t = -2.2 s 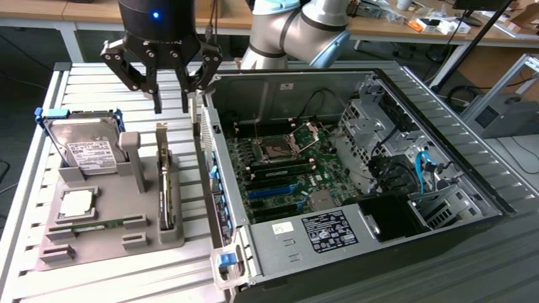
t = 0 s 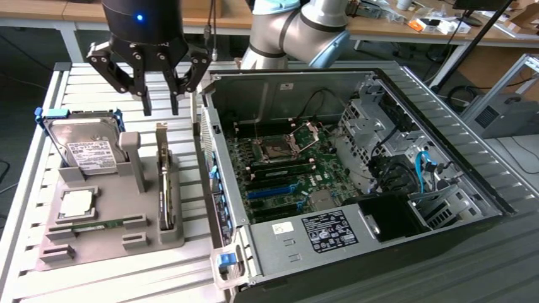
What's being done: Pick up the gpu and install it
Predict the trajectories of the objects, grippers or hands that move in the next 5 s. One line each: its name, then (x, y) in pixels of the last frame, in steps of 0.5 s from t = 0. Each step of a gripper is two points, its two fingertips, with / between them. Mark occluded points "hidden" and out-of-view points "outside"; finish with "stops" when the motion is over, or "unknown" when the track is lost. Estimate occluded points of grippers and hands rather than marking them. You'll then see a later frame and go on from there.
gripper: (193, 116)/(172, 117) (191, 116)/(169, 117) (189, 117)/(167, 118) (187, 118)/(165, 119) (186, 119)/(164, 120) (184, 121)/(162, 122) (180, 122)/(158, 124) (175, 124)/(153, 125) (173, 126)/(151, 127) stops

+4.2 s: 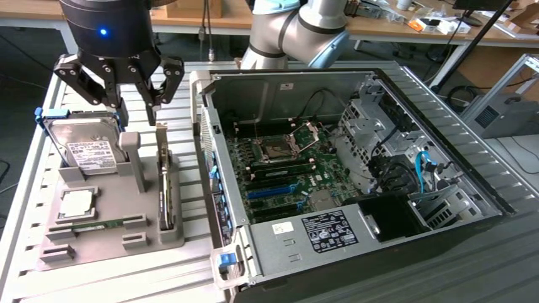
gripper: (173, 126)/(151, 128) (173, 128)/(151, 129) (173, 130)/(151, 131) (174, 133)/(151, 135) (174, 136)/(151, 137) (174, 138)/(152, 139) (174, 140)/(152, 141) (175, 143)/(152, 144) (175, 145)/(152, 147) stops

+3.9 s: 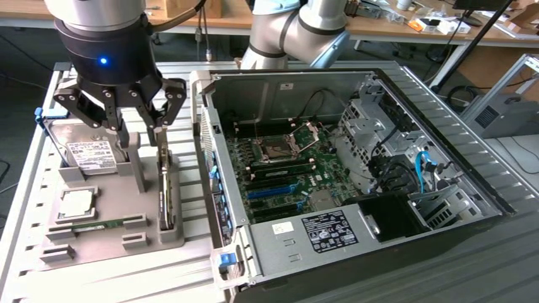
gripper: (175, 145)/(152, 146) (175, 147)/(152, 148) (175, 148)/(152, 150) (175, 150)/(153, 152) (176, 152)/(153, 154) (176, 153)/(153, 155) (176, 155)/(153, 156) (176, 156)/(153, 158) stops

